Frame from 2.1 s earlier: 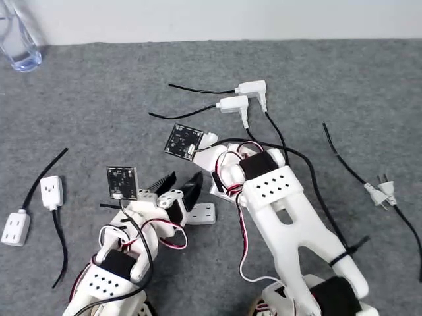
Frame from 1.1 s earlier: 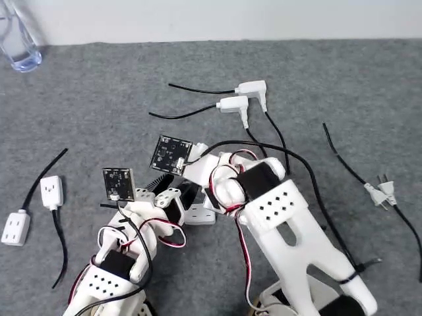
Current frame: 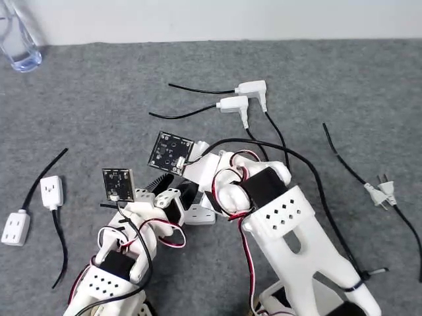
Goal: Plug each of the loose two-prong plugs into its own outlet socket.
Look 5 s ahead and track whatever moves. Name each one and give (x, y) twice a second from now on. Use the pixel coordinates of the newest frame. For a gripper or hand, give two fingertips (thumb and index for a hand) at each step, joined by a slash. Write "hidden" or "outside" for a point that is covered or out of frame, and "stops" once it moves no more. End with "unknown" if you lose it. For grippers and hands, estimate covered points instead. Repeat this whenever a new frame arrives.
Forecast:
left gripper: (172, 171)/(198, 171) (170, 170)/(196, 169) (134, 175)/(159, 169) (79, 185)/(103, 172) (73, 191)/(97, 177) stops
right gripper: (207, 194)/(218, 186) (207, 193)/(218, 185) (207, 195)/(217, 186) (208, 195)/(217, 185) (207, 196)/(216, 187) (203, 211)/(212, 202) (204, 210)/(213, 201) (206, 209)/(215, 200) (203, 213)/(212, 204) (201, 215)/(210, 206) (199, 215)/(209, 206)

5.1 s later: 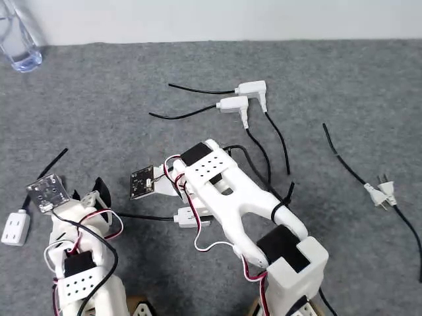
white outlet socket: (193, 217) (189, 219) (191, 219) (196, 217) hidden (278, 45) (271, 61) (266, 62) (277, 71) (307, 71) (301, 55)
white two-prong plug: hidden hidden hidden hidden hidden hidden hidden (281, 67) (290, 79) (319, 84) (315, 64)
left gripper: (75, 190)/(99, 177) (71, 191)/(95, 178) (66, 193)/(90, 179) (66, 193)/(90, 179) (66, 193)/(90, 179) (70, 192)/(93, 178) stops
right gripper: (199, 215)/(208, 206) (196, 219)/(205, 210) (198, 221)/(206, 211) (218, 189)/(227, 180) (259, 114)/(269, 106) (279, 58)/(289, 47) (276, 63)/(285, 51) (273, 70)/(295, 33) (290, 86)/(303, 56) (324, 86)/(344, 65) (323, 66)/(342, 42)
human hand: outside outside outside outside outside (371, 298)/(361, 262) (319, 287)/(317, 231) (316, 305)/(321, 231) (367, 290)/(381, 263) (402, 311)/(418, 292) (410, 304)/(407, 272)

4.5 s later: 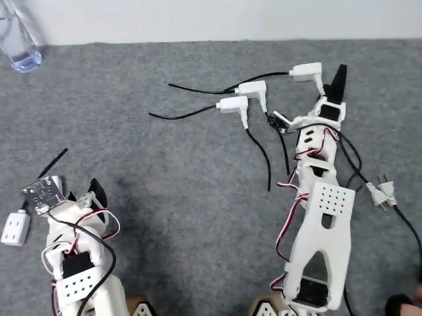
white outlet socket: (307, 71) (301, 55) (295, 39) hidden hidden hidden hidden (299, 89) stops
white two-prong plug: (319, 84) (315, 64) (311, 45) hidden hidden hidden hidden hidden (307, 103) stops
left gripper: (71, 192)/(94, 178) (71, 192)/(94, 178) (71, 192)/(94, 178) (71, 192)/(94, 178) (71, 192)/(94, 178) (70, 192)/(94, 178) (63, 194)/(87, 179) (59, 197)/(83, 184) (64, 201)/(88, 192) (49, 201)/(75, 192) (38, 195)/(67, 183)
right gripper: (324, 86)/(344, 65) (323, 66)/(342, 42) (321, 45)/(340, 19) (312, 62)/(331, 40) (301, 87)/(320, 73) (294, 103)/(315, 93) (294, 115)/(316, 106) (292, 140)/(314, 133) (289, 176)/(309, 171) (283, 186)/(303, 179) (279, 187)/(298, 180)
human hand: (402, 311)/(418, 292) (410, 304)/(407, 272) (418, 298)/(396, 252) outside outside outside outside outside outside outside outside

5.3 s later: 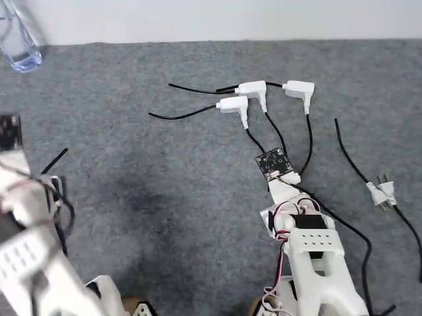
white outlet socket: (51, 192) (51, 192) (51, 192) (50, 192) (47, 192) (71, 170) hidden hidden hidden hidden hidden
left gripper: (32, 192)/(62, 178) (32, 189)/(62, 179) (32, 191)/(62, 182) (37, 193)/(63, 187) (36, 192)/(60, 188) (61, 165)/(84, 168) (138, 176)/(151, 190) (183, 185)/(190, 206) (181, 189)/(186, 211) (181, 189)/(186, 212) (184, 191)/(188, 213)
right gripper: (276, 188)/(295, 180) (276, 188)/(295, 180) (276, 188)/(295, 180) (276, 188)/(295, 180) (276, 188)/(295, 180) (276, 187)/(295, 179) (302, 184)/(323, 181) (317, 182)/(339, 182) (315, 181)/(339, 181) (311, 180)/(340, 179) (311, 180)/(339, 179)

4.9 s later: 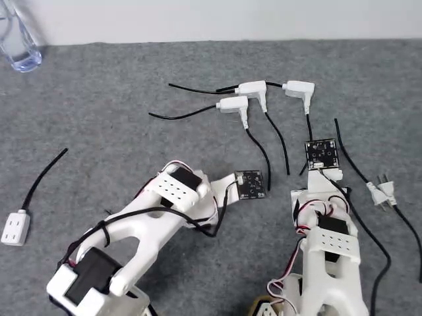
left gripper: (185, 190)/(189, 213) (180, 192)/(186, 214) (183, 191)/(188, 214) (184, 189)/(189, 212) (186, 190)/(188, 212) (189, 190)/(193, 213) (191, 192)/(194, 214) (192, 192)/(194, 214) (192, 190)/(194, 212) (191, 188)/(194, 211) (188, 177)/(197, 201)
right gripper: (311, 180)/(340, 179) (308, 180)/(337, 178) (307, 180)/(336, 177) (307, 180)/(336, 177) (304, 180)/(333, 177) stops

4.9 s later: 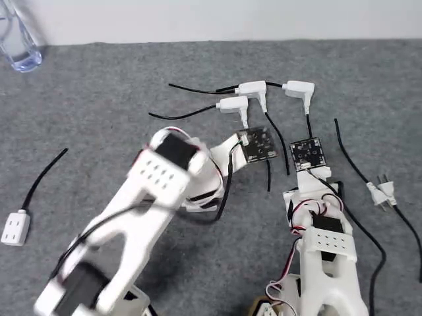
white two-prong plug: (377, 195) (377, 195) hidden hidden hidden hidden hidden (311, 200) (305, 204) (297, 211) (290, 217)
left gripper: (196, 178)/(204, 204) (152, 176)/(169, 189) (126, 192)/(145, 200) (117, 194)/(138, 200) (117, 193)/(138, 197) (117, 193)/(138, 197) (117, 193)/(138, 198) (118, 193)/(139, 199) (119, 194)/(140, 199) stops
right gripper: (300, 180)/(329, 175) (307, 184)/(337, 180) (348, 176)/(376, 165) (367, 186)/(391, 173) (366, 197)/(387, 185) (368, 196)/(381, 188) (342, 194)/(355, 193) (316, 192)/(328, 199) (300, 195)/(313, 203) (291, 201)/(304, 207) (284, 206)/(297, 211)

